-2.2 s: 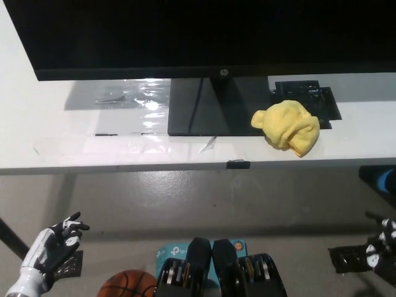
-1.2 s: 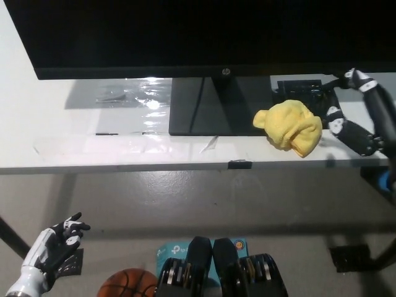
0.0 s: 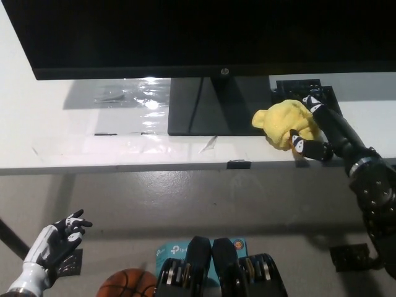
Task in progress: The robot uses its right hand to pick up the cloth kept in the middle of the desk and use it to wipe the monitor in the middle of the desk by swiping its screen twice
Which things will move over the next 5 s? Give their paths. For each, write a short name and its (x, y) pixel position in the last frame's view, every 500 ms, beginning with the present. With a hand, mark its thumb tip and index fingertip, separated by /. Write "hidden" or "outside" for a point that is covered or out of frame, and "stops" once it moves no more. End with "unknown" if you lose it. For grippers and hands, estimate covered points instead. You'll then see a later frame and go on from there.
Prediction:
yellow cloth: (288, 127) (282, 127) (280, 127) (281, 132) (299, 108) (372, 25) hidden hidden (306, 10) (261, 18) (223, 15)
black monitor: (213, 45) (213, 45) (213, 45) (213, 45) (213, 45) (213, 45) (208, 45) (202, 46) (196, 45) (189, 45) (186, 43)
left hand: (84, 230)/(92, 225) (85, 224)/(94, 218) (87, 220)/(96, 214) (87, 220)/(97, 215) (87, 223)/(96, 218) (87, 226)/(96, 221) (87, 227)/(96, 221) (87, 227)/(97, 222) (89, 231)/(98, 226) (93, 234)/(102, 229) (101, 236)/(109, 230)
right hand: (292, 131)/(299, 97) (284, 136)/(283, 101) (284, 136)/(282, 106) (288, 135)/(287, 112) (300, 119)/(314, 95) outside outside outside outside (267, 26)/(272, 3) (230, 23)/(235, 1)

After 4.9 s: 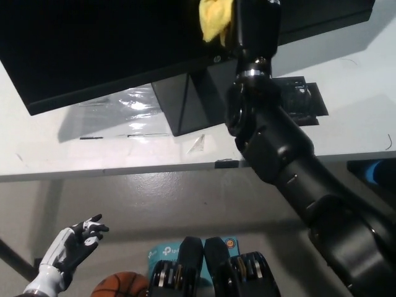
yellow cloth: (223, 17) (224, 10) (304, 2) (313, 6) (276, 9) (212, 13) (192, 26) (287, 80) (303, 118) (292, 123) (295, 133)
black monitor: (185, 43) (191, 41) (196, 40) (194, 40) (193, 40) (194, 40) (199, 40) (194, 40) (194, 40) (195, 40) (198, 40)
left hand: (101, 236)/(109, 230) (101, 235)/(110, 230) (100, 244)/(108, 237) (100, 244)/(107, 237) (102, 246)/(108, 238) (103, 248)/(108, 239) (103, 247)/(109, 239) (98, 245)/(104, 237) (94, 247)/(99, 238) stops
right hand: (230, 25)/(234, 1) (234, 17)/(238, 0) (320, 5)/(325, 0) (330, 9)/(334, 0) (293, 13)/(297, 0) (230, 17)/(235, 0) (209, 29)/(214, 9) (299, 81)/(300, 54) (314, 118)/(316, 93) (293, 116)/(293, 82) (298, 112)/(296, 62)

